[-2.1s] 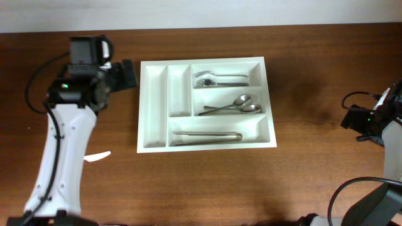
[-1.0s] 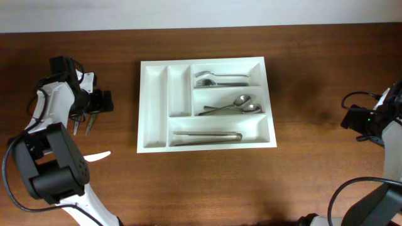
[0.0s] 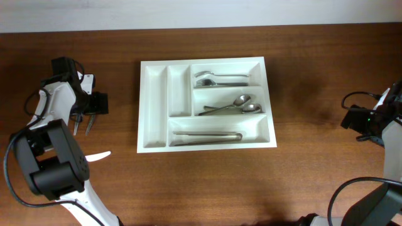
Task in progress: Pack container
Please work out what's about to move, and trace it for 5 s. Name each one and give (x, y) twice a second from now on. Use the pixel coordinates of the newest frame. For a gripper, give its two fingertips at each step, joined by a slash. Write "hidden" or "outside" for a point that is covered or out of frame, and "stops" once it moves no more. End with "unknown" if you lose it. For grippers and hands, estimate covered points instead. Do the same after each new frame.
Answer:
robot's left gripper: (80, 112)/(105, 110) (83, 116)/(108, 115) (88, 115)/(112, 117) (88, 114)/(110, 117) (85, 117)/(108, 119) (87, 117)/(109, 118) (89, 117)/(111, 118) (91, 117)/(112, 118) (90, 119)/(107, 119) (96, 119)/(100, 118) (98, 118)/(98, 118)

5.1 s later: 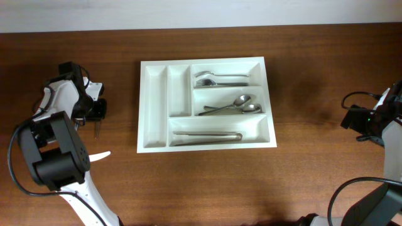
small metal teaspoon: (97, 119) hidden hidden (159, 97) (161, 100) (161, 107) stops
robot's left gripper: (99, 119)/(99, 119) (123, 86)/(123, 86) (169, 94)/(169, 94) (157, 96)/(157, 96) (152, 96)/(157, 95) (128, 91)/(149, 90) (79, 101)/(102, 100) (70, 103)/(93, 102) (72, 117)/(94, 115) (74, 117)/(95, 116) (69, 118)/(91, 116)

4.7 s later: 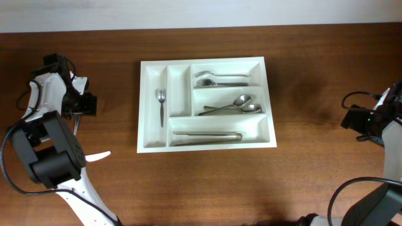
small metal teaspoon: (78, 116) (78, 116) (80, 116) (84, 113) (104, 83) (146, 78) (159, 91) (161, 95) stops
robot's left gripper: (72, 115)/(94, 114) (72, 121)/(94, 119) (80, 119)/(88, 118) (87, 118)/(87, 118) (110, 84)/(110, 84) (152, 88)/(153, 88) (149, 91)/(157, 90) (130, 78)/(157, 77) (93, 88)/(121, 76) (49, 127)/(79, 101) (58, 162)/(62, 128)

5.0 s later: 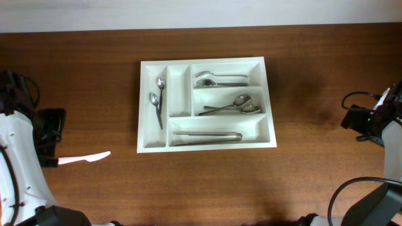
robot's left gripper: (58, 162)/(62, 128) (70, 166)/(69, 137) (70, 165)/(74, 137) (77, 181)/(83, 153) (63, 175)/(68, 146) (72, 177)/(76, 148) (75, 178)/(78, 149) (77, 180)/(78, 152) (78, 185)/(78, 157) (78, 184)/(77, 156) (76, 182)/(75, 154)

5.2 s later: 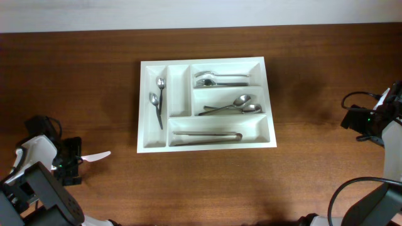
pale pink plastic knife: (83, 158) (83, 158) (83, 159) (83, 161) (82, 163) (82, 165) (82, 164) (91, 143) (114, 95) (140, 90) (165, 86)
robot's left gripper: (75, 182)/(75, 154) (75, 182)/(75, 154) (74, 181)/(74, 153) (76, 184)/(76, 156) (75, 177)/(74, 162) (74, 171)/(74, 167) (73, 169)/(73, 167) (73, 149)/(73, 147) (111, 91)/(112, 89) (158, 80)/(160, 79) (168, 81)/(170, 80)

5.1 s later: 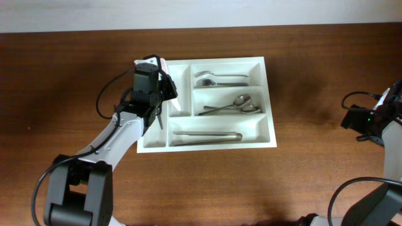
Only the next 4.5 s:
pale pink plastic knife: (170, 85) (176, 90) (185, 94) stops
robot's left gripper: (168, 81)/(170, 81) (167, 83)/(172, 82) (154, 78)/(181, 74) (93, 89)/(126, 80) (83, 134)/(121, 125) (102, 158)/(138, 155) (98, 168)/(135, 164) (121, 145)/(156, 160) (115, 144)/(149, 154) (111, 142)/(144, 148)

